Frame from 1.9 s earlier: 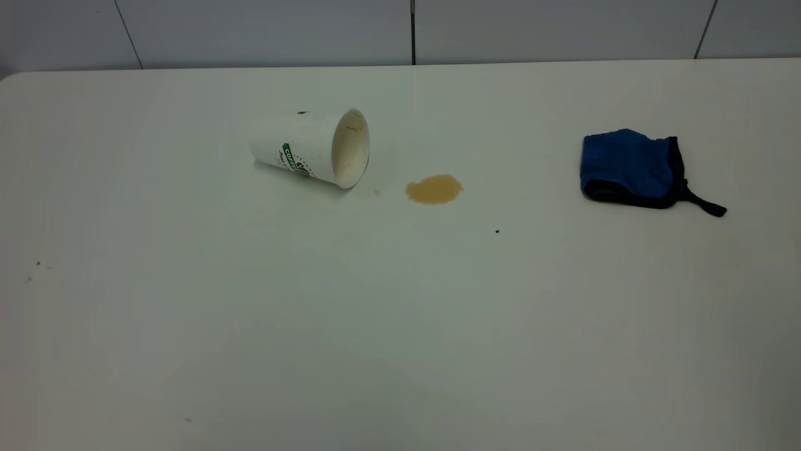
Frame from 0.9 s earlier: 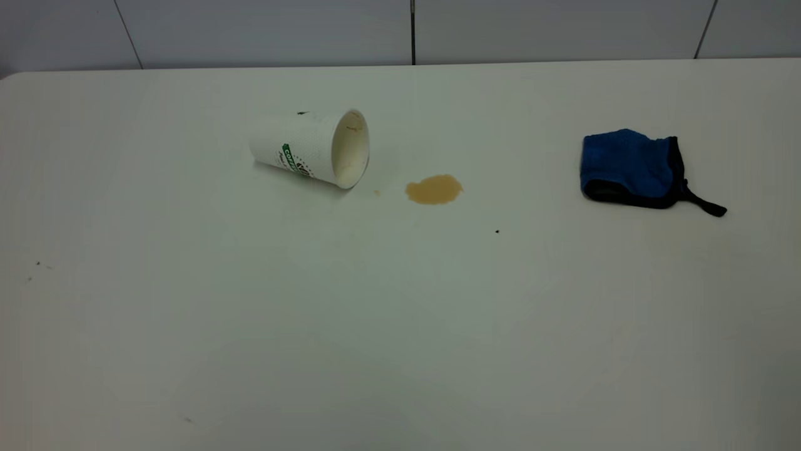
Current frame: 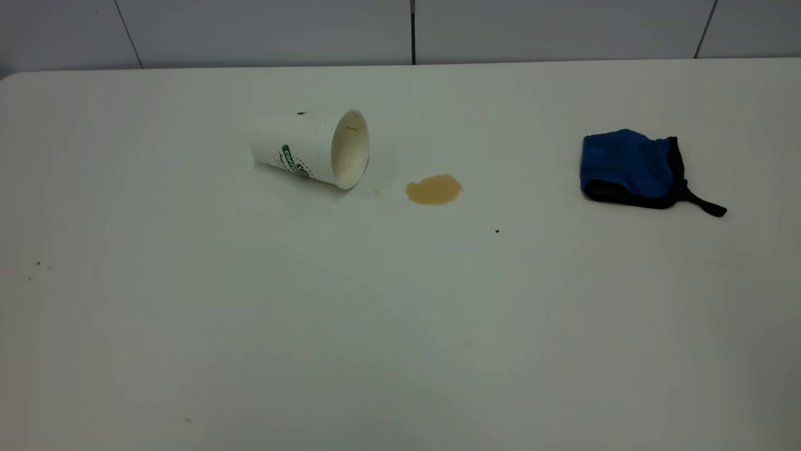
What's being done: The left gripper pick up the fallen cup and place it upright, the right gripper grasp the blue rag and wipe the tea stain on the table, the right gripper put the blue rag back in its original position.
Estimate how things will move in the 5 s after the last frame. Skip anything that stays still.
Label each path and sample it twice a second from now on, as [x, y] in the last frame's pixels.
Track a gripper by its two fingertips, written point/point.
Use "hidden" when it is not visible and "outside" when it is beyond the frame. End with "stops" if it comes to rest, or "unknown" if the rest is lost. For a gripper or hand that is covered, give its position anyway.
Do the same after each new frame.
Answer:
white paper cup: [312, 149] [312, 149] [312, 149] [312, 149] [312, 149] [312, 149] [312, 133] [312, 112] [273, 73] [252, 107] [258, 136]
robot's left gripper: outside outside outside [177, 6]/[210, 27] [281, 74]/[311, 103] [310, 113]/[346, 154] [310, 102]/[339, 138] [300, 83]/[302, 84] [243, 21]/[244, 22] [215, 68]/[216, 68] [235, 116]/[240, 117]

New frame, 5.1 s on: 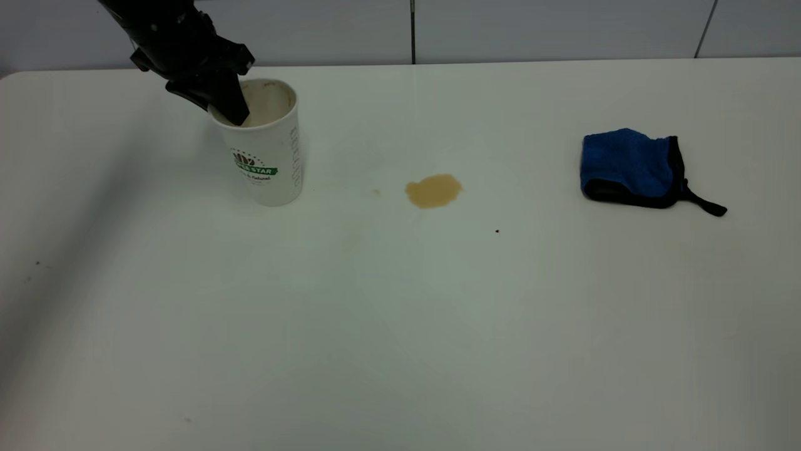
robot's left gripper: [235, 119]/[243, 119] [209, 79]/[253, 83] outside outside outside outside outside outside outside stops

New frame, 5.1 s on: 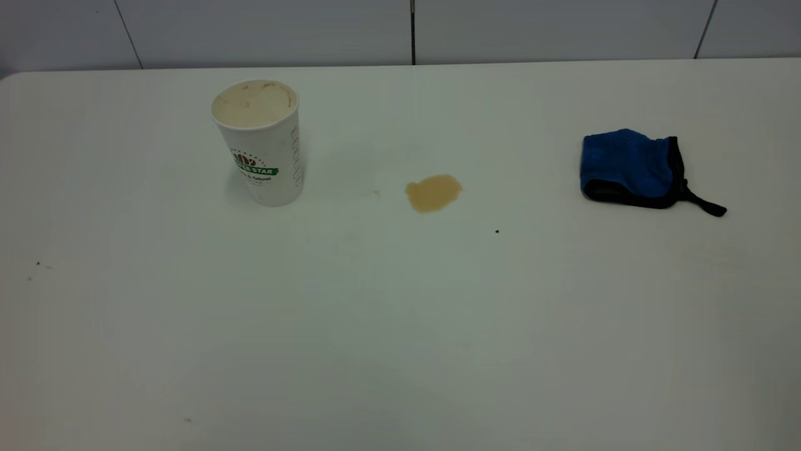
blue rag with black trim: [636, 169] [636, 169] [636, 169] [636, 169] [636, 170] [635, 172] [569, 188] [478, 209] [417, 220] [420, 211] [424, 202]
robot's right gripper: outside outside outside [670, 67]/[741, 59] [608, 139]/[661, 131] [604, 161]/[646, 153] [596, 169]/[600, 169] [453, 222]/[457, 221] [389, 197]/[393, 196] [461, 156]/[465, 156] [433, 185]/[437, 185]

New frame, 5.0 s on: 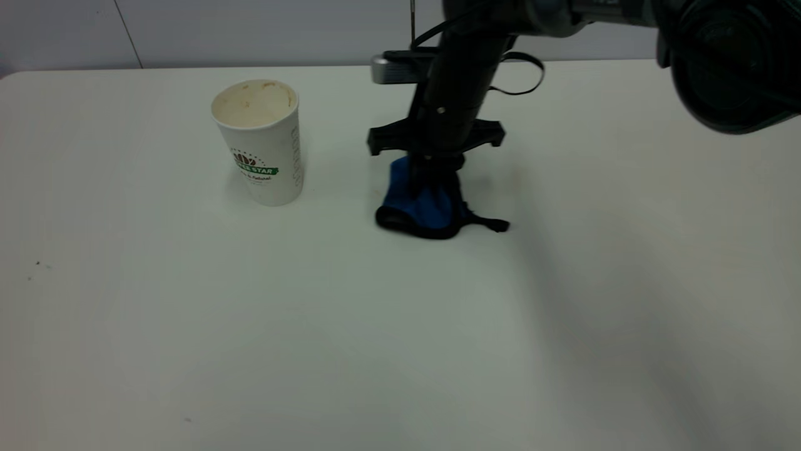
blue rag with black trim: [424, 202] [408, 182] [510, 157] [641, 145] [633, 160] stops
robot's right gripper: [419, 187]/[423, 187] [371, 158]/[375, 158] [536, 153]/[540, 152] [631, 129]/[639, 128] [583, 108]/[636, 108] outside outside outside outside outside outside

